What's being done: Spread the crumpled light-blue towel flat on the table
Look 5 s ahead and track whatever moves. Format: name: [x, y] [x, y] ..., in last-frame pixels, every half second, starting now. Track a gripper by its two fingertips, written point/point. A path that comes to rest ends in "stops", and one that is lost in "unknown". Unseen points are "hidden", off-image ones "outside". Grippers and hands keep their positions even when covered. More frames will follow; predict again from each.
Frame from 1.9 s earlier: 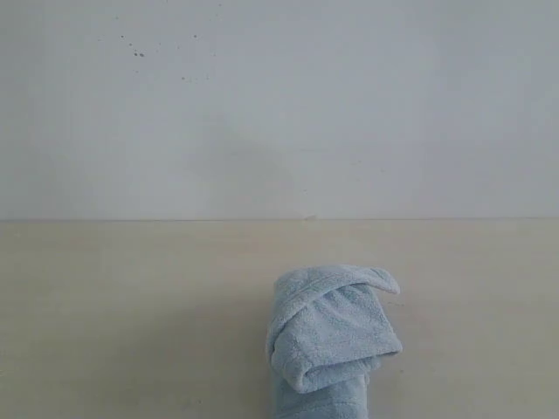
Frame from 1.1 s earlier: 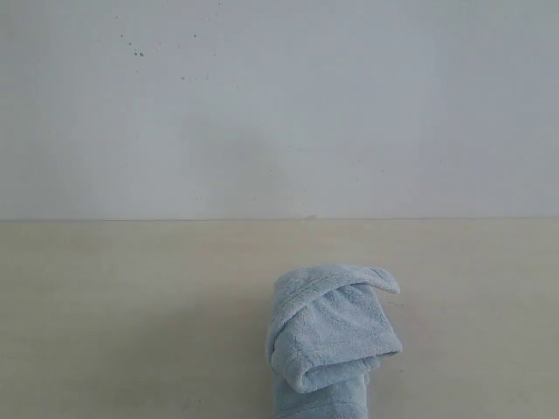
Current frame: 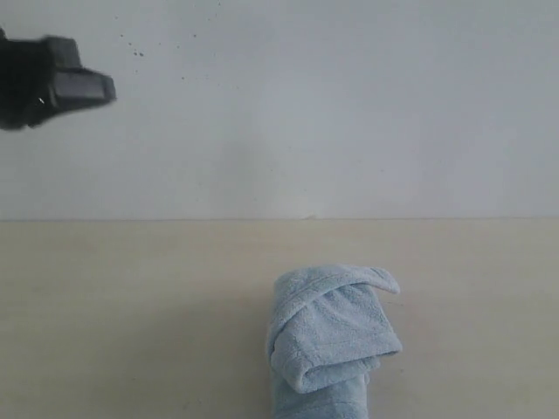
light-blue towel: [328, 342] [328, 342] [328, 342] [328, 342] [319, 333] [287, 285] [215, 296] [141, 338] [172, 349] [202, 360] [190, 345]
left gripper: [114, 89]/[75, 47] [42, 297]/[9, 279] [279, 265]/[238, 237] [314, 298]/[292, 285] [294, 299]/[283, 288] [247, 200]/[239, 193] [189, 187]/[181, 177] [140, 227]/[131, 212] [162, 251]/[153, 240] [183, 276]/[176, 268] [183, 256]/[176, 246]

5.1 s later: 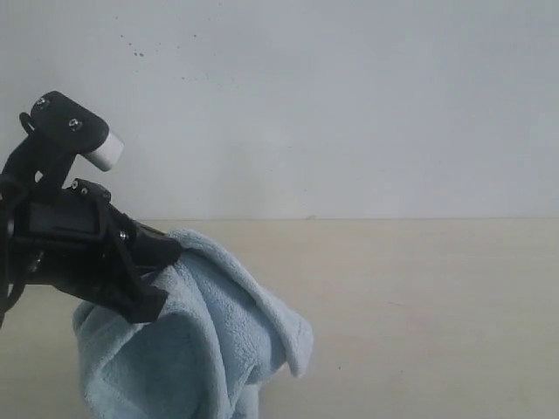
light-blue towel: [185, 340] [229, 382] [229, 381] [234, 383] [238, 385] [238, 388] [235, 388] [233, 386] [234, 388] [231, 384] [229, 345]
left gripper: [182, 250]/[175, 239] [194, 333]/[188, 326] [196, 331]/[189, 324] [203, 338]/[193, 330] [217, 357]/[206, 334] [234, 398]/[245, 350] [238, 409]/[238, 383] [241, 398]/[233, 376] [236, 407]/[232, 393] [239, 372]/[234, 363] [218, 220]/[211, 208]

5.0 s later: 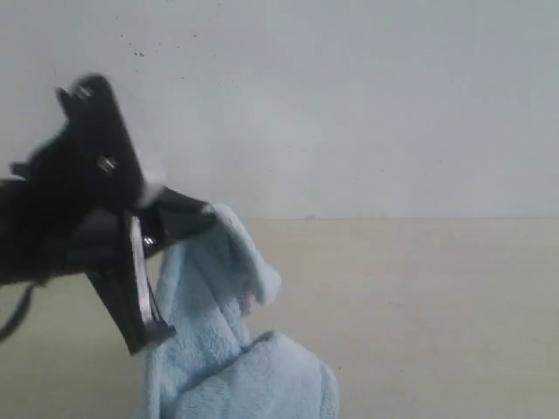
light-blue towel: [229, 345] [138, 325] [118, 320] [117, 317] [116, 314] [114, 311] [114, 312] [114, 312] [114, 312] [114, 312] [112, 308]
left gripper: [218, 220]/[211, 208] [97, 184]/[85, 167] [71, 173]/[57, 156] [67, 167]/[52, 150] [63, 160]/[48, 143] [60, 156]/[44, 138] [61, 157]/[46, 140] [62, 158]/[47, 141] [62, 158]/[47, 141] [61, 157]/[46, 141] [54, 152]/[38, 137]
right gripper: outside outside outside outside [466, 331]/[510, 311] [408, 340]/[432, 307] outside outside outside outside outside

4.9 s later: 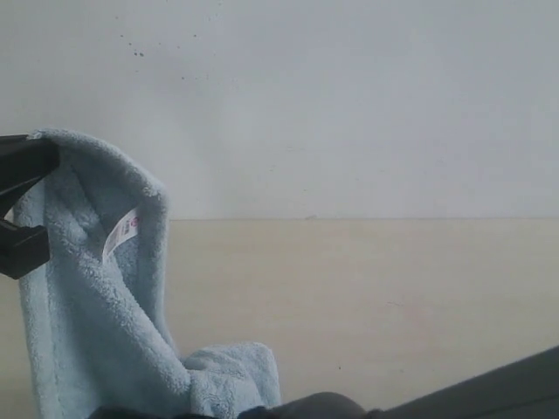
light-blue towel: [114, 311] [135, 308] [249, 334] [252, 323] [248, 355] [229, 314] [251, 302] [301, 345] [301, 367] [314, 367] [314, 367]
left gripper: [59, 154]/[44, 138] [37, 151]/[21, 137] [37, 163]/[21, 149] outside [32, 257]/[21, 241] outside outside [16, 286]/[9, 271] [26, 371]/[16, 358] [58, 367]/[53, 348] [36, 254]/[30, 234]
right gripper: outside [255, 385]/[264, 373] [442, 285]/[447, 274] outside [542, 337]/[550, 326] [520, 222]/[524, 209] outside outside outside outside [542, 316]/[556, 344]

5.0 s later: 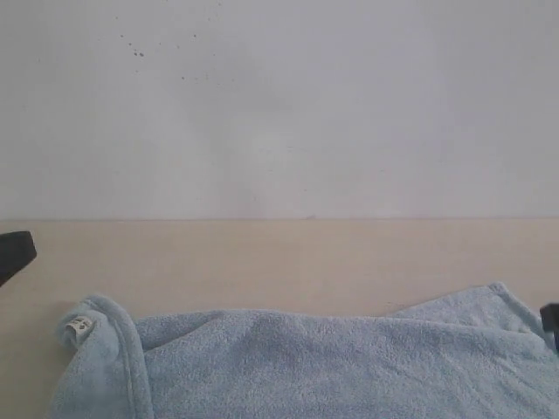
light-blue towel: [314, 367] [314, 367] [314, 367] [316, 363] [317, 363] [318, 363] [318, 363] [319, 362] [331, 360] [336, 359] [336, 359]
left gripper: [36, 254]/[30, 234] [140, 265]/[122, 258] [213, 303]/[204, 292] [213, 303]/[204, 292] [217, 317]/[207, 309] [222, 326]/[210, 319] [224, 325]/[211, 318] [224, 325]/[211, 318] [244, 335]/[234, 325] [223, 379]/[207, 367] [197, 415]/[175, 402]
right gripper: [542, 316]/[556, 344] [486, 274]/[528, 300] [447, 298]/[480, 319] [453, 288]/[489, 302] [477, 279]/[513, 298] [479, 268]/[512, 287] [452, 270]/[480, 288] [456, 277]/[486, 291] [487, 237]/[517, 260] [465, 215]/[490, 247] [450, 229]/[473, 264]

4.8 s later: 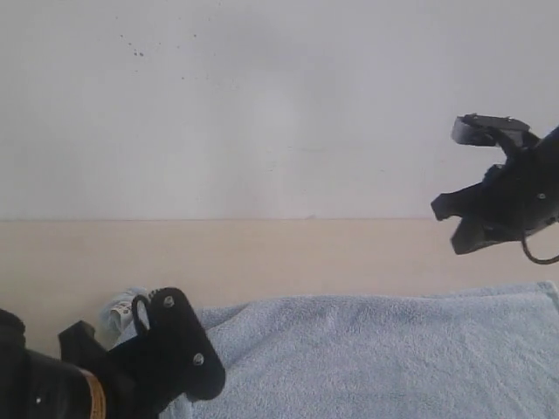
light-blue towel: [336, 359] [336, 359] [336, 359] [336, 359] [336, 359] [333, 360] [328, 361] stops
right gripper: [434, 209]/[455, 246] [469, 253]/[494, 285] [499, 290]/[527, 318] [496, 285]/[522, 315] [495, 285]/[521, 315] [494, 278]/[518, 309] [492, 270]/[516, 302] [491, 266]/[513, 300] [489, 264]/[510, 300] [488, 267]/[508, 304] [487, 269]/[507, 305]

